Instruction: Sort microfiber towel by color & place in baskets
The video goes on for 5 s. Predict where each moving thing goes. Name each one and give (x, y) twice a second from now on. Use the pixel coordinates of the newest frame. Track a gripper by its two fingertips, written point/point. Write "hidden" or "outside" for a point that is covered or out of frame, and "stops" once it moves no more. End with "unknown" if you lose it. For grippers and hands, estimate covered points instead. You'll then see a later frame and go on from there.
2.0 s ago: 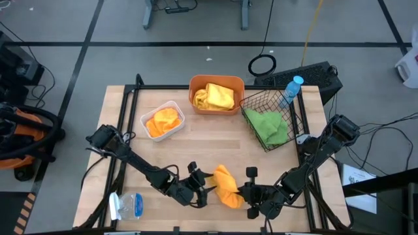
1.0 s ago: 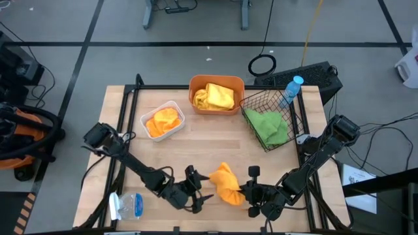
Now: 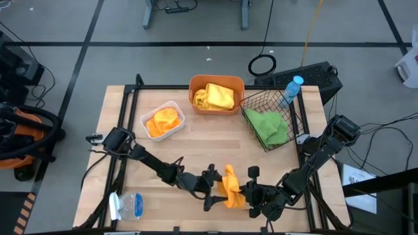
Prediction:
orange microfiber towel: (231, 187) (229, 192) (233, 189) (234, 191) (234, 192) (232, 189) (229, 187) (230, 185) (230, 185) (229, 186) (224, 173)
robot's left gripper: (230, 182)/(229, 199) (231, 192)/(230, 194) (230, 190)/(230, 191) (230, 194)/(230, 194) (230, 196)/(230, 197) (227, 187)/(226, 196) (214, 178)/(216, 198) (217, 174)/(223, 192) (232, 185)/(231, 203) (232, 191)/(232, 196) (222, 178)/(222, 179)
robot's right gripper: (234, 188)/(234, 188) (233, 186)/(233, 186) (240, 197)/(240, 186) (246, 196)/(249, 182) (236, 203)/(235, 191) (234, 195)/(234, 194) (234, 192)/(234, 192) (232, 189)/(232, 189) (231, 188)/(231, 188) (231, 189)/(231, 188) (236, 191)/(237, 182)

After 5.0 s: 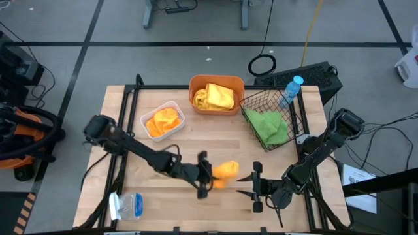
orange microfiber towel: (224, 173) (176, 119) (166, 121) (164, 121) (164, 121) (163, 121) stops
robot's left gripper: (222, 178)/(222, 179) (176, 129)/(176, 130) (164, 123)/(164, 124) (163, 118)/(165, 123) (161, 111)/(166, 123) (167, 119)/(168, 123) (166, 121)/(167, 123) (167, 113)/(168, 116) (171, 116)/(172, 118) (168, 117)/(170, 119) (163, 126)/(163, 126)
robot's right gripper: (236, 191)/(237, 182) (240, 187)/(240, 176) (240, 174)/(240, 164) (241, 174)/(241, 164) (241, 173)/(242, 163) (241, 172)/(242, 162) (240, 171)/(241, 161) stops

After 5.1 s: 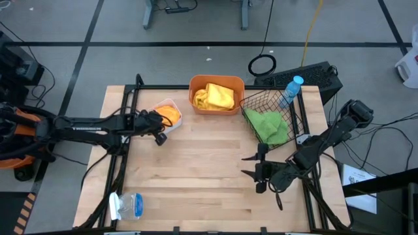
robot's left gripper: (164, 126)/(164, 126) (175, 131)/(175, 131) (175, 142)/(175, 142) (175, 147)/(175, 148) (174, 148)/(174, 149) (172, 147)/(172, 147) (170, 145)/(170, 145) (168, 143)/(168, 144) (168, 143)/(168, 144) (168, 142)/(168, 143) (168, 138)/(168, 139)
robot's right gripper: (241, 170)/(242, 160) (252, 167)/(252, 162) (261, 164)/(261, 164) (263, 169)/(263, 169) (265, 172)/(265, 172) (265, 172)/(265, 172) (268, 174)/(268, 174) (272, 168)/(272, 168) (267, 157)/(267, 157) (264, 150)/(264, 150) (264, 149)/(264, 149)

